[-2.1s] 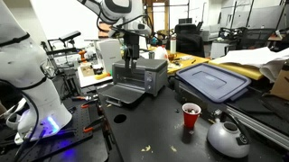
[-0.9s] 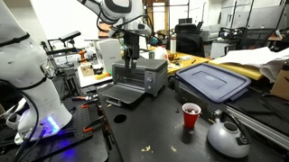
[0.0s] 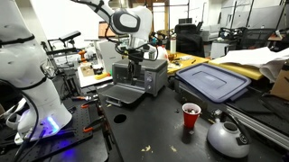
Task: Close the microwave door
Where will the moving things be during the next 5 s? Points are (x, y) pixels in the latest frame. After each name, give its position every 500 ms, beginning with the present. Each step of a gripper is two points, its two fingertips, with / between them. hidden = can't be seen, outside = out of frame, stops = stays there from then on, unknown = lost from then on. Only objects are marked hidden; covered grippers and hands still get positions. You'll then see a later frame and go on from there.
gripper: (134, 85)/(130, 79) (131, 92)/(129, 84) (130, 97)/(129, 88) (131, 106)/(130, 95) (130, 108)/(129, 97) (132, 111)/(132, 98) (131, 112)/(133, 98) (129, 109)/(132, 96) (130, 107)/(133, 94) (136, 100)/(138, 87) (137, 90)/(138, 77)

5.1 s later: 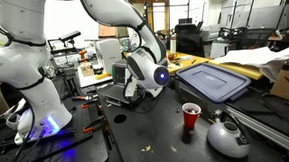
toaster oven glass door: (122, 94) (122, 94) (122, 94) (122, 94) (122, 94) (122, 94) (122, 94) (122, 92) (122, 90) (121, 88) (122, 85)
gripper: (137, 91)/(137, 78) (133, 99)/(132, 86) (130, 102)/(128, 89) (131, 102)/(128, 89) (132, 105)/(129, 92) (131, 105)/(127, 92) (130, 104)/(127, 91) (129, 102)/(126, 89) (128, 98)/(125, 85) (128, 93)/(126, 80) (129, 89)/(127, 76)

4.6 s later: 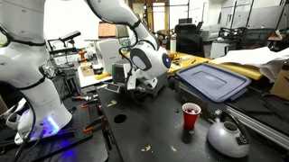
toaster oven glass door: (121, 87) (122, 84) (124, 82) (126, 80) (128, 77) stops
gripper: (128, 92)/(126, 79) (129, 88)/(128, 76) (129, 86)/(129, 74) (130, 82)/(131, 71) (130, 78)/(131, 67) (130, 76)/(131, 65) (130, 73)/(129, 62) (133, 69)/(129, 60) (137, 66)/(131, 59) (142, 61)/(134, 55) (146, 57)/(138, 52)

